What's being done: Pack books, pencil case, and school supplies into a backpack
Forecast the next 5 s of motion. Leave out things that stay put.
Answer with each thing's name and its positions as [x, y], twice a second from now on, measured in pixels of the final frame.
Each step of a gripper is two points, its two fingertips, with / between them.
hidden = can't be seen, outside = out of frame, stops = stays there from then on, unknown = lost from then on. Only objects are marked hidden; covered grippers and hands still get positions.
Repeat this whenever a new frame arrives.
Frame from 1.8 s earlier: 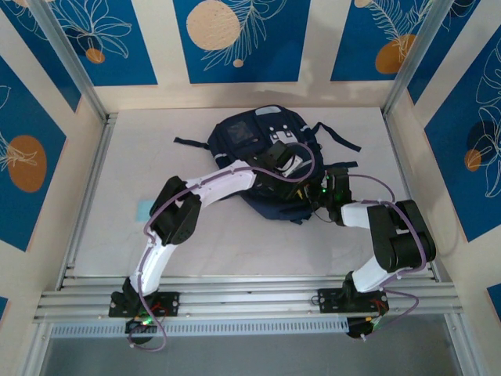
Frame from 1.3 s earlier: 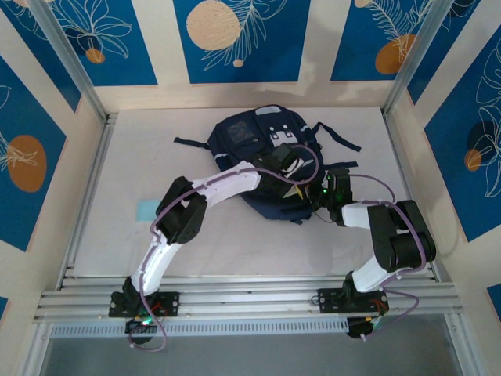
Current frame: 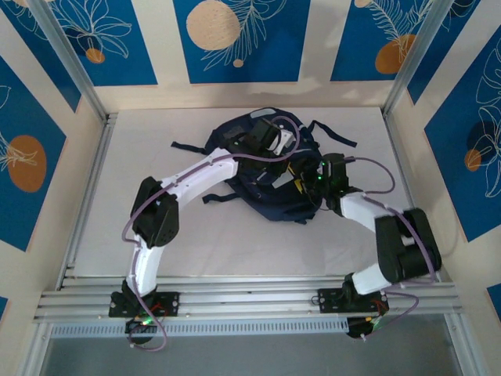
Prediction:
small light blue pad: hidden hidden hidden [150, 210] [154, 208] [160, 204] [163, 202] stops
robot's left gripper: [285, 164]/[286, 164] [254, 171]/[274, 177] [165, 192]/[193, 187] [135, 217]/[160, 204] [139, 214]/[164, 204] [153, 213]/[179, 206] [153, 211]/[179, 205] [158, 208]/[175, 205] [152, 204]/[177, 195] [153, 204]/[175, 189] [153, 206]/[171, 193]
robot's right gripper: [298, 162]/[304, 176] [314, 173]/[331, 190] [298, 181]/[319, 196] [291, 182]/[312, 197] [290, 182]/[311, 196] [287, 184]/[308, 198] [286, 184]/[307, 198] [286, 184]/[307, 198] [285, 181]/[306, 195] stops

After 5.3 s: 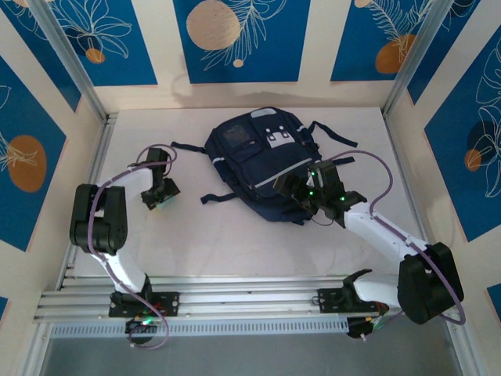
small light blue pad: [164, 199] [199, 181] [240, 181] [265, 186] [280, 185] [314, 182] [338, 190] [335, 190] [329, 192] [314, 191] [306, 186]
robot's left gripper: [156, 202]/[171, 193] [174, 192]/[192, 187] [225, 181]/[240, 191] [254, 178]/[266, 194] [257, 176]/[274, 198] [261, 166]/[279, 185] [281, 166]/[294, 181] [278, 173]/[293, 190] [279, 174]/[286, 182] [282, 173]/[282, 173] [287, 179]/[287, 179]
robot's right gripper: [287, 179]/[307, 193] [287, 179]/[307, 192] [280, 164]/[292, 173] [272, 171]/[280, 177] [276, 177]/[277, 178] [332, 178]/[332, 179] [353, 190]/[353, 191] [350, 190]/[351, 190] [345, 191]/[345, 192] [325, 189]/[325, 190] [319, 181]/[320, 181]

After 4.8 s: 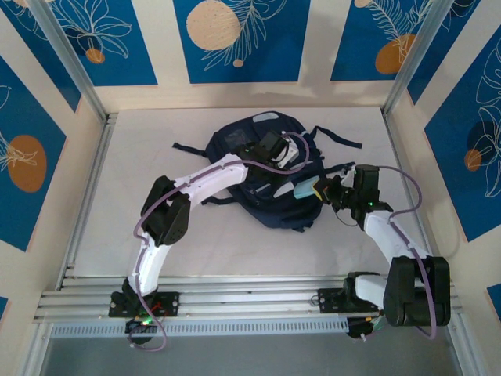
navy blue backpack: [268, 168] [272, 174] [273, 177] [274, 178] [275, 178] [276, 177] [276, 177] [276, 177] [277, 177] stops
small light blue pad: [308, 187] [302, 185] [295, 184] [292, 185] hidden hidden hidden hidden hidden hidden hidden
robot's left gripper: [284, 176]/[284, 176] [288, 175]/[289, 175] [290, 170]/[290, 171] [288, 168]/[288, 168] [281, 167]/[293, 169] [240, 175]/[254, 174] [260, 191]/[270, 190] [279, 214]/[287, 213] [248, 195]/[262, 195] [252, 181]/[265, 181] [257, 189]/[268, 189]
robot's right gripper: [321, 183]/[321, 184] [318, 180]/[319, 181] [305, 176]/[305, 177] [302, 175]/[308, 187] [312, 191]/[324, 202] [285, 196]/[299, 204] [294, 190]/[308, 200] [313, 180]/[325, 188] [295, 196]/[306, 201] [272, 204]/[281, 209] [274, 196]/[279, 199]

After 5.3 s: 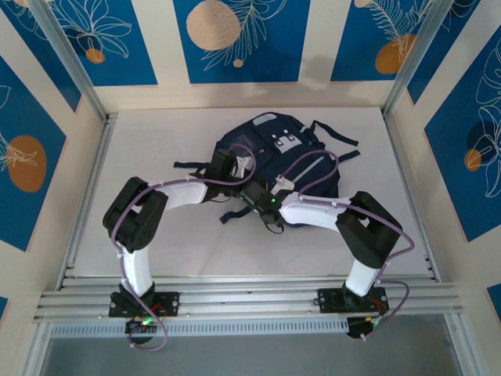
navy blue backpack: [277, 169] [281, 168] [283, 170] [287, 172] [281, 175] [279, 175] [283, 174] [280, 171] [274, 166] [270, 161] [279, 161]
robot's left gripper: [257, 190]/[268, 189] [267, 185]/[268, 185] [267, 186]/[267, 186] [251, 184]/[254, 184] [229, 167]/[242, 165] [234, 184]/[247, 177] [251, 182]/[252, 182] [253, 181]/[253, 181] [230, 177]/[243, 172] [230, 184]/[242, 176] [232, 181]/[235, 179]
robot's right gripper: [279, 195]/[279, 196] [283, 198]/[284, 198] [307, 204]/[307, 204] [307, 201]/[307, 201] [269, 199]/[269, 199] [255, 197]/[256, 197] [268, 202]/[268, 202] [308, 194]/[308, 194] [280, 186]/[280, 186] [253, 183]/[253, 183] [289, 195]/[289, 195]

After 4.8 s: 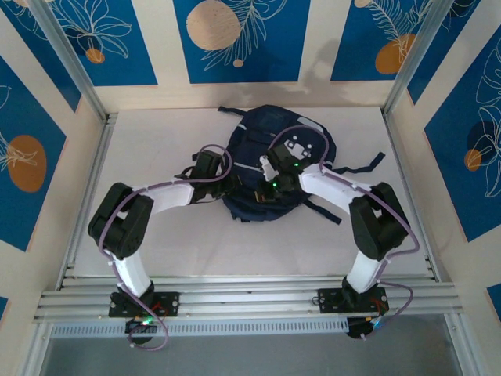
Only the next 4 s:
robot's left gripper: [236, 183]/[238, 182] [225, 179]/[229, 177] [221, 194]/[235, 184] [240, 194]/[243, 192] [231, 189]/[233, 188] [224, 194]/[239, 186] [170, 178]/[198, 176] [131, 198]/[160, 194] [145, 189]/[172, 188]
robot's right gripper: [266, 193]/[267, 193] [318, 190]/[318, 190] [295, 184]/[296, 184] [279, 186]/[279, 186] [308, 184]/[309, 184] [310, 175]/[324, 170] [329, 175]/[355, 178] [333, 174]/[360, 180] [332, 172]/[359, 177]

